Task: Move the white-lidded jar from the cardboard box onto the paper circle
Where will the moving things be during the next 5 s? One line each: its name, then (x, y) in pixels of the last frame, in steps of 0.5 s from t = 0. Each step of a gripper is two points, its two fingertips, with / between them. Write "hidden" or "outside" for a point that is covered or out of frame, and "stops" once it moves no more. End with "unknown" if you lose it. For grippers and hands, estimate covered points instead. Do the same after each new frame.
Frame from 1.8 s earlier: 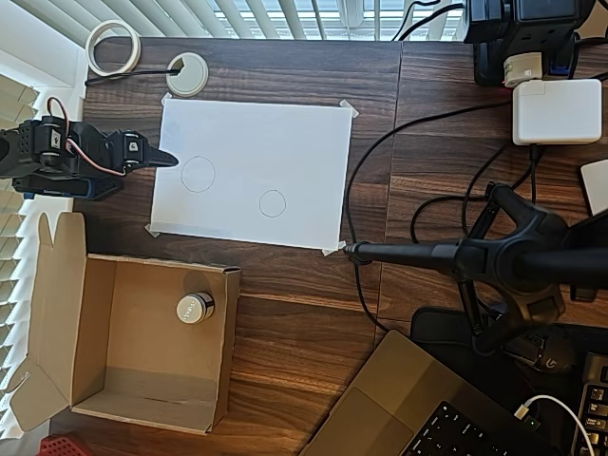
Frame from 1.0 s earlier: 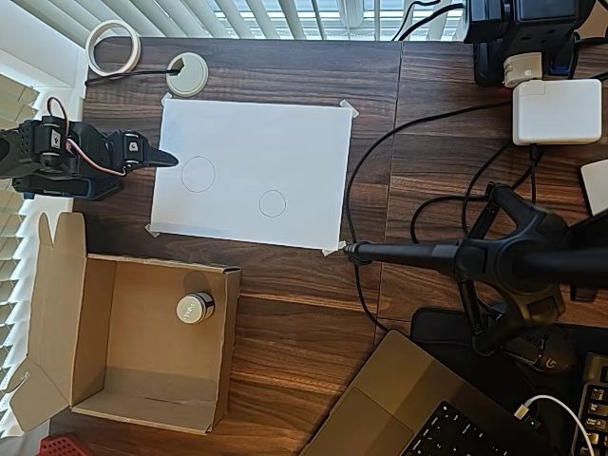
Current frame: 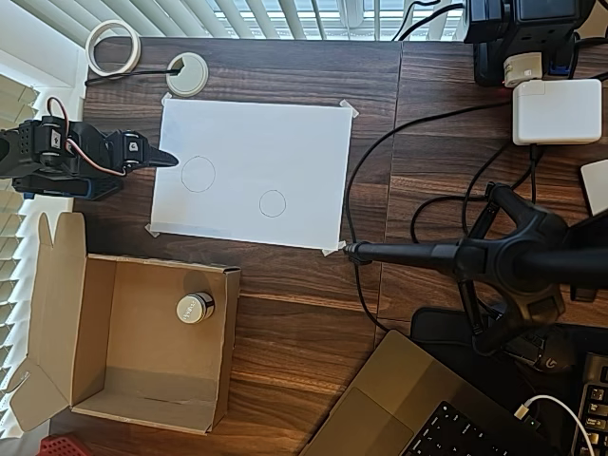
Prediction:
black robot gripper: (178, 162)/(177, 164) (178, 162)/(177, 164) (178, 162)/(177, 164) (183, 160)/(177, 164) (190, 153)/(177, 166) (199, 173)/(179, 194) (205, 240)/(173, 268) (199, 289)/(165, 324) (206, 296)/(176, 333) (214, 288)/(186, 326) (216, 293)/(192, 323)

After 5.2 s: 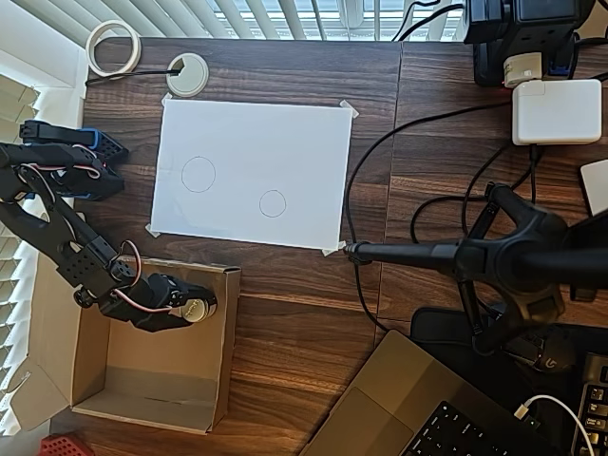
white-lidded jar: (199, 307) (183, 304) (167, 302) (162, 302) (177, 309) (188, 319) stops
black robot gripper: (215, 298)/(192, 324) (209, 299)/(191, 318) (204, 301)/(190, 313) (207, 276)/(194, 285) (210, 262)/(195, 273) (214, 271)/(199, 282) (188, 293)/(171, 305) (188, 301)/(166, 319) (196, 303)/(167, 330) (202, 304)/(170, 337) (205, 307)/(173, 339)

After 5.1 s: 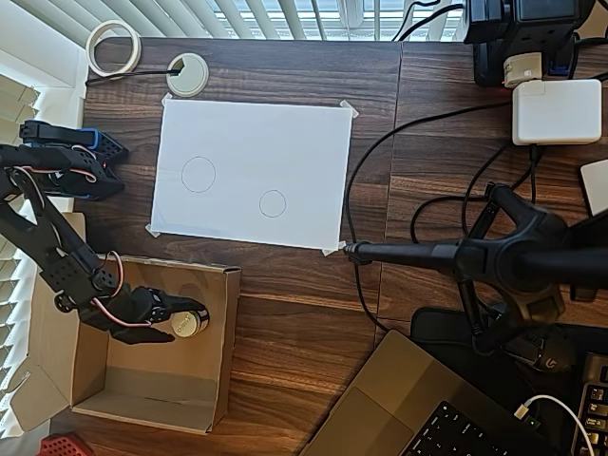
white-lidded jar: (190, 321) (190, 321) (190, 322) (191, 323) (190, 325) (185, 326) (214, 281) (242, 236) (265, 199) stops
black robot gripper: (205, 308)/(174, 339) (205, 309)/(177, 338) (206, 310)/(179, 336) (207, 312)/(181, 336) (207, 315)/(180, 339) (206, 316)/(177, 342) (231, 269)/(209, 297) (255, 221)/(241, 253) (275, 183)/(267, 217) stops

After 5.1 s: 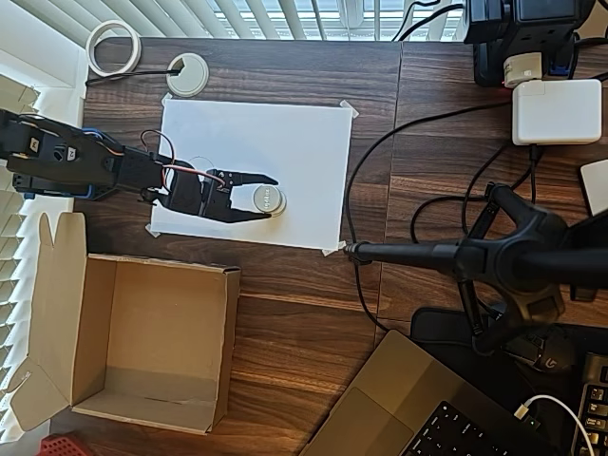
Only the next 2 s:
black robot gripper: (278, 183)/(272, 216) (278, 182)/(271, 218) (278, 180)/(271, 220) (265, 162)/(258, 207) (228, 162)/(223, 180)

